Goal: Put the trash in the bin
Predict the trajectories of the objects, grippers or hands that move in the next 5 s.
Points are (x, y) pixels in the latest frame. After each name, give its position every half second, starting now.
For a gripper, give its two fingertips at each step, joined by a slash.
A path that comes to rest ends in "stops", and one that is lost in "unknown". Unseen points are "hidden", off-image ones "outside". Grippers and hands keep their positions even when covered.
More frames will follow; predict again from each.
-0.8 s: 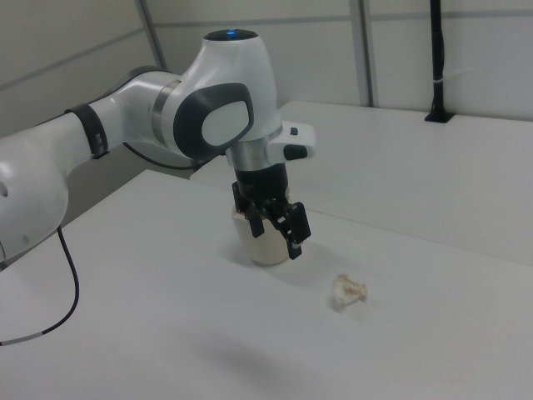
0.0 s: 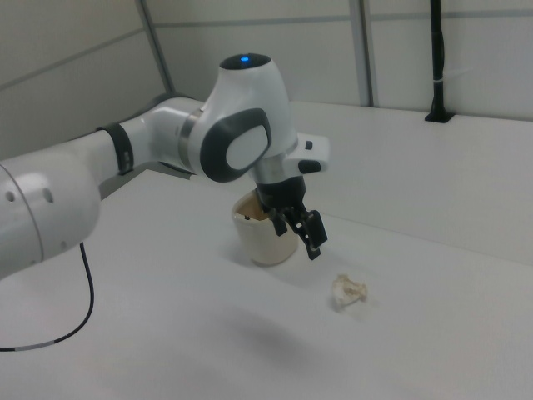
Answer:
crumpled white paper: (349, 291) (349, 291) (349, 291) (353, 289) (357, 286) (362, 283) (328, 254) (283, 219) (254, 196) hidden hidden
gripper: (314, 255)/(283, 234) (336, 270)/(310, 248) (346, 294)/(322, 273) (354, 304)/(331, 284) (361, 306)/(344, 289) (360, 297)/(354, 291) (335, 240)/(330, 235) (282, 213)/(277, 207) (245, 204)/(240, 196) (253, 211)/(240, 189) (255, 223)/(239, 201)

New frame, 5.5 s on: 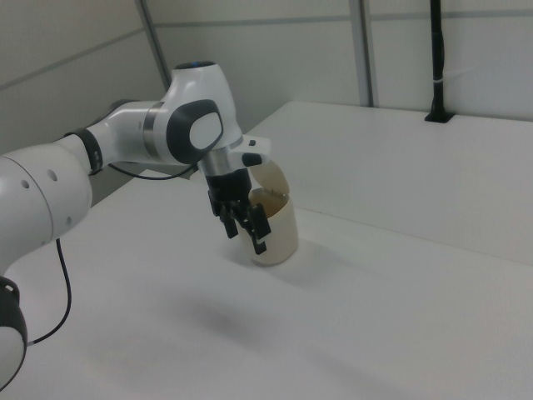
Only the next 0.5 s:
gripper: (261, 251)/(236, 237) (298, 261)/(263, 244)

